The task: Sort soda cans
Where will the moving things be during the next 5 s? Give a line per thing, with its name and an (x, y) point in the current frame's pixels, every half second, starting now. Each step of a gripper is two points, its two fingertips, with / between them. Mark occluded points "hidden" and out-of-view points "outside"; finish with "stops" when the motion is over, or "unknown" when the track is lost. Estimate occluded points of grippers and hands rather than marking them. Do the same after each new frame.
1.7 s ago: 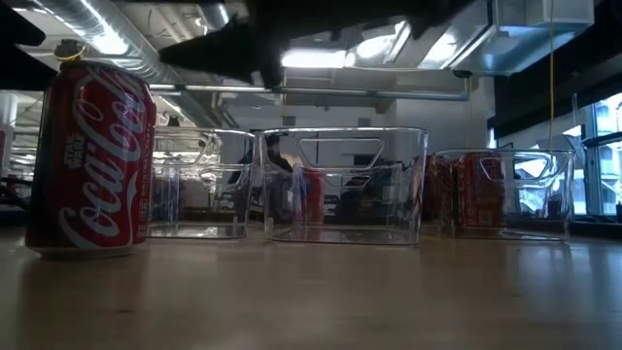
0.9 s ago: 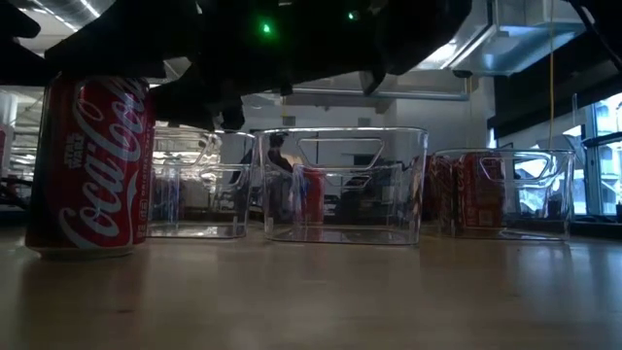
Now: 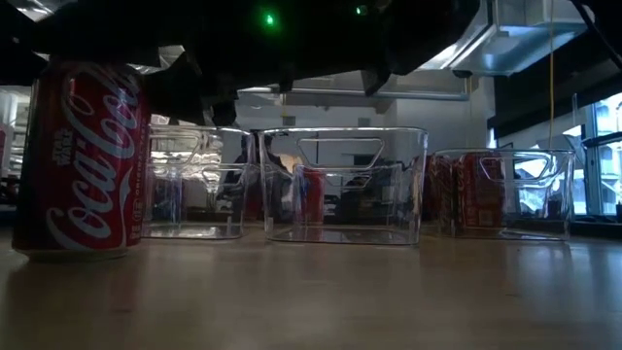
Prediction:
red Coca-Cola can: (84, 159) (84, 159) (84, 158) (83, 158) (85, 159) (102, 162) (113, 163) (239, 82) (369, 16) (439, 55) (466, 89)
robot's left gripper: (68, 79)/(33, 31) (68, 78)/(34, 30) (68, 77)/(35, 29) (68, 78)/(35, 29) (42, 120)/outside (83, 168)/(50, 157) (99, 173)/(62, 168) (90, 173)/(45, 167) (91, 173)/(48, 167) (104, 174)/(71, 168) (108, 174)/(79, 168)
robot's right gripper: (23, 41)/(99, 96) (32, 72)/(108, 112) outside/(146, 46) (96, 71)/(163, 111) (68, 69)/(144, 113) (58, 104)/(139, 137) (69, 106)/(133, 133) outside outside (429, 20)/(451, 19) (441, 74)/(466, 76)

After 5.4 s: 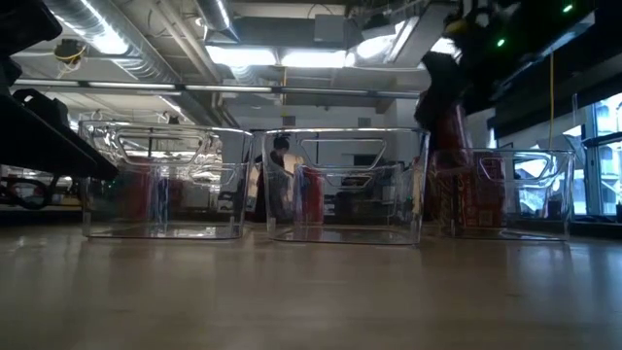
red Coca-Cola can: (450, 129) (450, 179) (452, 187) stops
robot's left gripper: (113, 175)/(90, 169) (114, 175)/(90, 170) (114, 175)/(90, 169) (113, 175)/(90, 169) (116, 179)/(94, 173) (150, 102)/(136, 64) (228, 60)/(242, 29) (263, 74)/(283, 56) (301, 102)/(321, 90) (303, 135)/(324, 129) (300, 170)/(321, 166)
robot's right gripper: (419, 117)/(443, 118) (418, 148)/(445, 150) (420, 152)/(449, 154) (421, 154)/(451, 156) (390, 91)/(415, 105) (381, 107)/(401, 120) (372, 118)/(388, 119) (394, 144)/(402, 141) (404, 163)/(407, 155) (406, 170)/(409, 161) (407, 173)/(410, 163)

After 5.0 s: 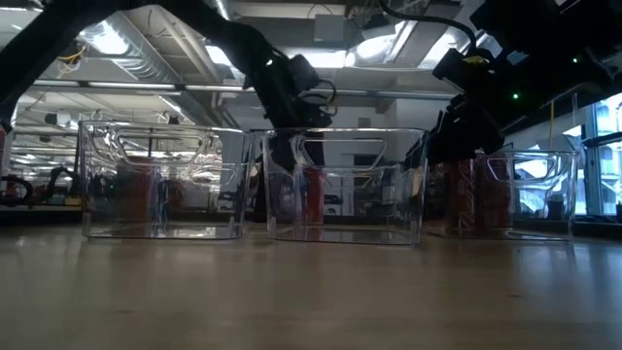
orange Fanta can: (311, 196) (312, 196) (313, 195) (311, 137) (264, 81) (239, 124) (214, 167) (228, 185) (237, 189) (246, 190) (249, 191)
clear plastic bin: (165, 180) (165, 180) (165, 180) (165, 180) (165, 180) (165, 180) (165, 180) (179, 183) (189, 184) (197, 185) (200, 186)
robot's left gripper: (300, 170)/(321, 166) (301, 179)/(321, 177) (307, 179)/(323, 177) (306, 122)/(321, 117) (257, 64)/(272, 56) (209, 86)/(227, 85) (204, 148)/(227, 147) (220, 169)/(242, 167) (231, 170)/(248, 168) (248, 173)/(261, 171) (247, 171)/(262, 168)
robot's right gripper: (407, 173)/(410, 163) (405, 169)/(408, 161) (408, 142)/(407, 142) (423, 132)/(422, 134) (430, 142)/(428, 144) (430, 142)/(428, 144) (430, 142)/(427, 143) (421, 158)/(419, 154) stops

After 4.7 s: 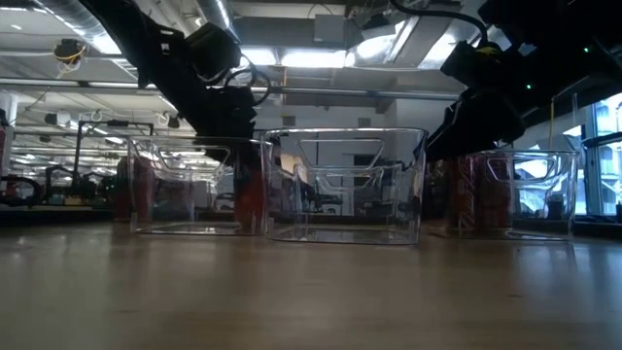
orange Fanta can: (134, 191) (134, 191) (134, 191) (134, 191) (134, 191) (134, 191) (134, 191) (134, 191) (137, 184) (145, 168) (152, 151)
robot's left gripper: (247, 173)/(261, 171) (247, 170)/(262, 166) (245, 169)/(264, 164) (232, 150)/(254, 142) (172, 114)/(199, 115) (135, 123)/(163, 133) (125, 141)/(151, 154) (126, 148)/(154, 159) (126, 166)/(152, 180) (126, 176)/(146, 189) (139, 145)/(157, 153)

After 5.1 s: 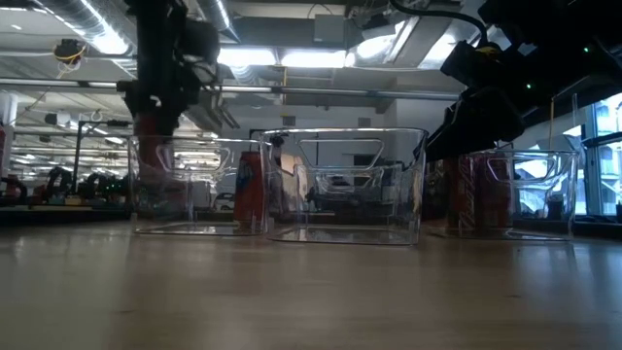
orange Fanta can: (154, 148) (185, 117) (213, 122) (216, 157) (211, 185) stops
robot's left gripper: (144, 135)/(162, 143) (178, 103)/(192, 105) (208, 108)/(217, 110) (213, 141)/(220, 149) (209, 166)/(219, 177) (207, 169)/(218, 182) (210, 145)/(221, 154) (185, 110)/(193, 112) (144, 79)/(148, 72) (50, 39)/(50, 10) outside

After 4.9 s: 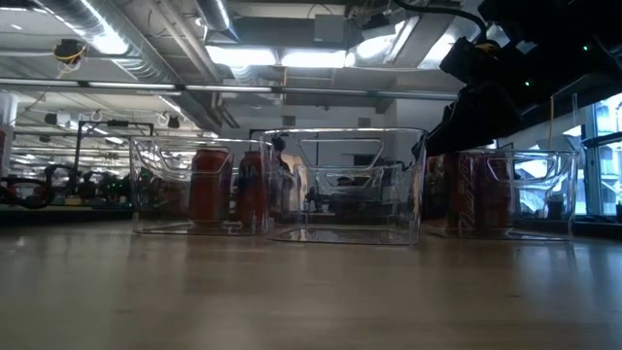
orange Fanta can: hidden hidden hidden hidden hidden (91, 31) (155, 54) (193, 99) (198, 152) (196, 179) (194, 185)
robot's left gripper: outside outside outside outside outside outside (145, 51)/(155, 24) (181, 92)/(194, 81) (191, 141)/(196, 142) (193, 160)/(194, 167) (193, 159)/(195, 167)
robot's right gripper: (415, 156)/(414, 153) (414, 154)/(414, 154) (415, 156)/(415, 155) (414, 155)/(415, 154) (415, 155)/(415, 155) (415, 156)/(415, 155) (415, 156)/(414, 154) (407, 142)/(406, 141) stops

